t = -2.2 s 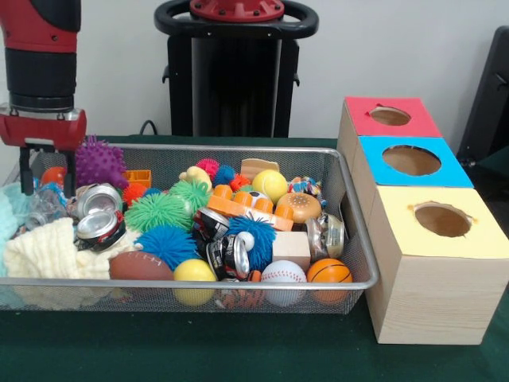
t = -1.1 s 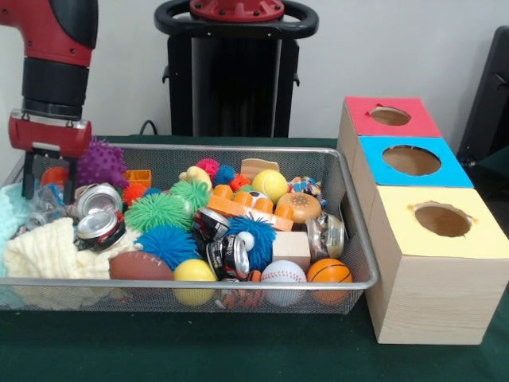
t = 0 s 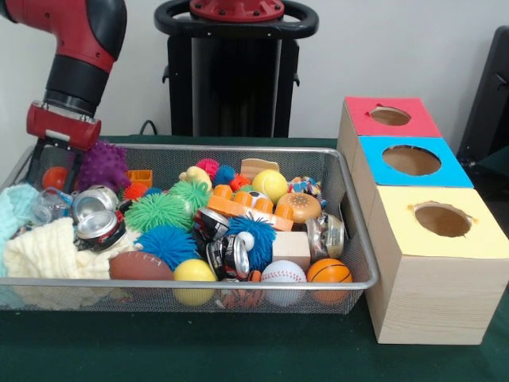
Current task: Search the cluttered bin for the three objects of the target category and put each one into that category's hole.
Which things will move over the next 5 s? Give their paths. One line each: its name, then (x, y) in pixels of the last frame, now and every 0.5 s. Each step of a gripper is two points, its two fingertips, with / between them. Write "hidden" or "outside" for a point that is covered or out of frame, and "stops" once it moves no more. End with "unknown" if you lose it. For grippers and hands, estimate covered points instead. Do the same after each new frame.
purple spiky toy: (102, 166) (104, 163) (111, 160) (123, 161) (110, 165) (106, 166) stops
red-orange ball: (56, 181) (58, 181) (65, 182) (67, 182) (63, 182) stops
gripper: (60, 189)/(33, 181) (70, 180)/(44, 176) (83, 172)/(59, 171) (109, 172)/(83, 172) (128, 176)/(101, 177) (130, 179)/(103, 180) (135, 188)/(107, 188) (131, 178)/(105, 177) (119, 166)/(90, 163) (79, 178)/(48, 174) (46, 190)/(15, 184)

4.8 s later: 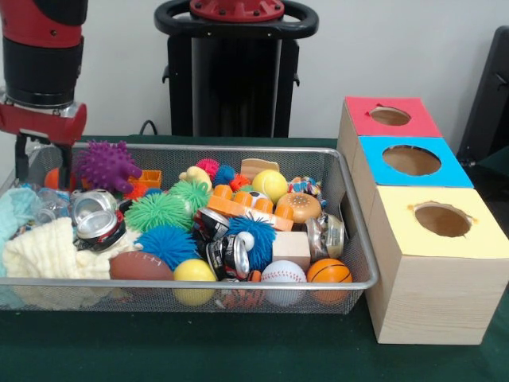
crushed clear plastic bottle: (50, 207) (50, 207) (48, 207) (45, 206) (44, 205) (54, 202) (63, 198) (63, 198) (65, 192) stops
crushed silver can: (95, 208) (95, 208) (95, 208) (95, 208) (95, 208) (99, 206) (105, 202) (105, 202) (111, 200) (105, 200) (102, 200)
gripper: (55, 186)/(23, 180) (49, 195)/(18, 189) (59, 204)/(29, 199) (49, 204)/(20, 199) (45, 205)/(17, 201) (65, 212)/(38, 209) (76, 211)/(49, 208) (76, 210)/(49, 208) (80, 204)/(54, 201) (76, 199)/(50, 196) (75, 196)/(48, 193)

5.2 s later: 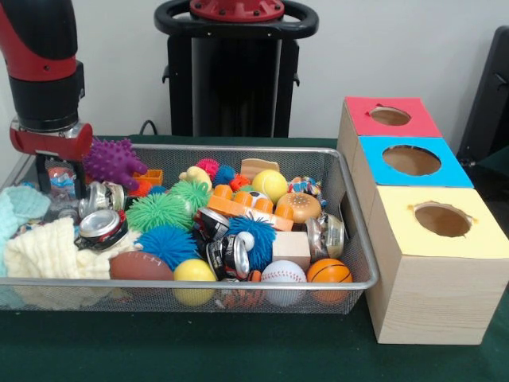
crushed clear plastic bottle: (61, 192) (61, 193) (61, 191) (60, 189) (60, 189) (63, 182) (56, 170) (47, 158) (54, 145) (113, 129) (191, 95)
red-orange ball: (61, 181) (59, 180) (57, 177) (48, 171) (47, 170) (46, 163) (53, 172) (58, 184) stops
crushed silver can: (102, 200) (95, 200) (94, 202) (89, 206) (87, 207) (87, 206) (83, 207) stops
gripper: (75, 196)/(49, 193) (73, 196)/(47, 192) (74, 204)/(48, 200) (77, 206)/(52, 202) (74, 205)/(53, 202) (78, 200)/(56, 197) (60, 165)/(57, 164) (47, 140)/(47, 140) (45, 134)/(45, 134) (109, 114)/(109, 114) (206, 72)/(206, 72)

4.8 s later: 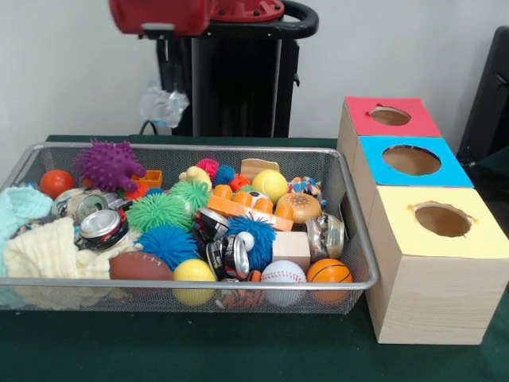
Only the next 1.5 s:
crushed clear plastic bottle: (164, 106) (232, 80) (241, 210) (245, 213)
gripper: (176, 87)/(176, 87) (240, 43)/(240, 43) outside outside

